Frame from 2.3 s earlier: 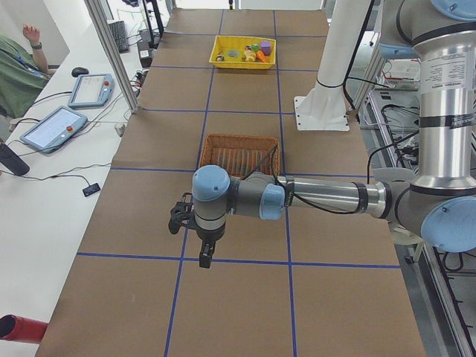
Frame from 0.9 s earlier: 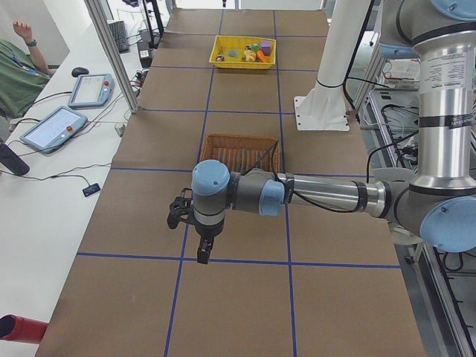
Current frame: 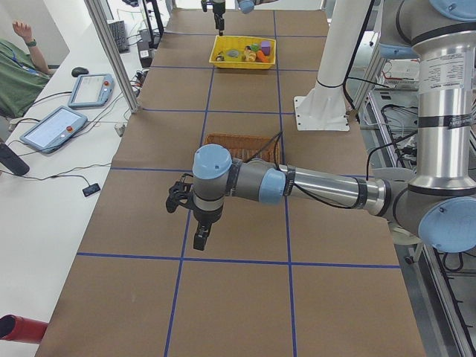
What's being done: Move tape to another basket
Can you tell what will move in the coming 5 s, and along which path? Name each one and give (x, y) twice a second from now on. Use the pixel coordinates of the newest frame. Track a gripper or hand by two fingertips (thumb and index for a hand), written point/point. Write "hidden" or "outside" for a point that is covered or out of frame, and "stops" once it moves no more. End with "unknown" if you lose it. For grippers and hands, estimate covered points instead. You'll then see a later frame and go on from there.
yellow tape roll: (233, 54) (233, 54) (233, 54) (232, 54) (225, 47) (219, 40) (217, 36) (220, 35) (229, 35) (243, 37) (255, 39)
left gripper: (199, 249)/(200, 244) (198, 249)/(199, 244) (198, 250)/(200, 244) (198, 249)/(200, 244) (195, 241)/(197, 235) (192, 232)/(194, 227) (194, 205)/(196, 201) (200, 161)/(203, 157) (213, 118)/(218, 115) (233, 83)/(238, 81) (251, 54)/(256, 53)
right gripper: (221, 36)/(221, 33) (227, 47)/(227, 44) (229, 51)/(229, 48) (230, 53)/(230, 50) (224, 44)/(224, 42) (218, 36)/(218, 34) (218, 31)/(218, 29) (222, 30)/(223, 28) (231, 28)/(232, 27) (242, 30)/(244, 28) (252, 30)/(254, 29)
human hand on the right: (13, 28)/(15, 22) (15, 29)/(17, 24) (35, 51)/(38, 50) (55, 74)/(61, 78) (52, 73)/(57, 77) (50, 72)/(54, 76) stops

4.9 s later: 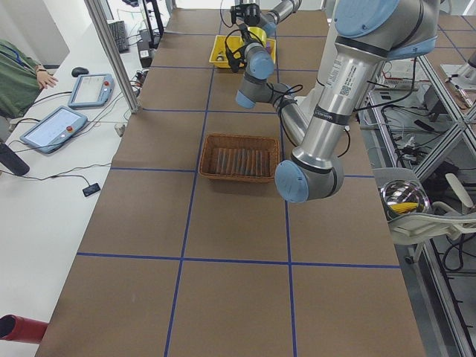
yellow tape roll: (254, 39) (260, 39) (265, 39) (266, 39) (263, 45) (249, 66) (235, 87) (232, 107) (234, 128) (237, 148) (241, 155)
left gripper: (250, 55)/(255, 54) (255, 51)/(261, 50) (260, 48)/(265, 47) (263, 49)/(266, 48) (262, 53)/(264, 52) (248, 67)/(251, 65) (235, 81)/(237, 79) (232, 100)/(234, 97) (234, 120)/(235, 117) (237, 141)/(237, 137) (223, 152)/(224, 148)
right gripper: (251, 30)/(253, 29) (256, 30)/(258, 29) (259, 30)/(262, 29) (259, 30)/(263, 29) (254, 29)/(258, 27) (236, 21)/(239, 19) (218, 14)/(220, 12) (216, 11)/(218, 9) (224, 10)/(225, 8) (232, 10)/(233, 8) (235, 10)/(235, 7)

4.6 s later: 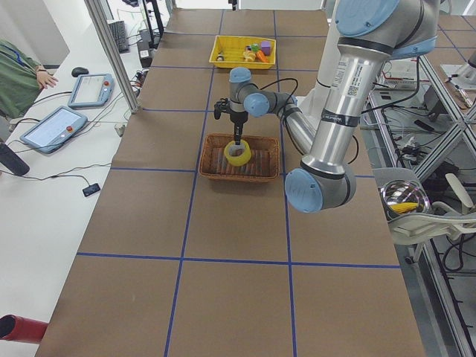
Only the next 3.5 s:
left gripper: (237, 146)/(237, 142) (219, 154)/(220, 150) (195, 198)/(198, 194) (171, 263)/(177, 258) (175, 264)/(180, 259) (179, 264)/(183, 259) stops

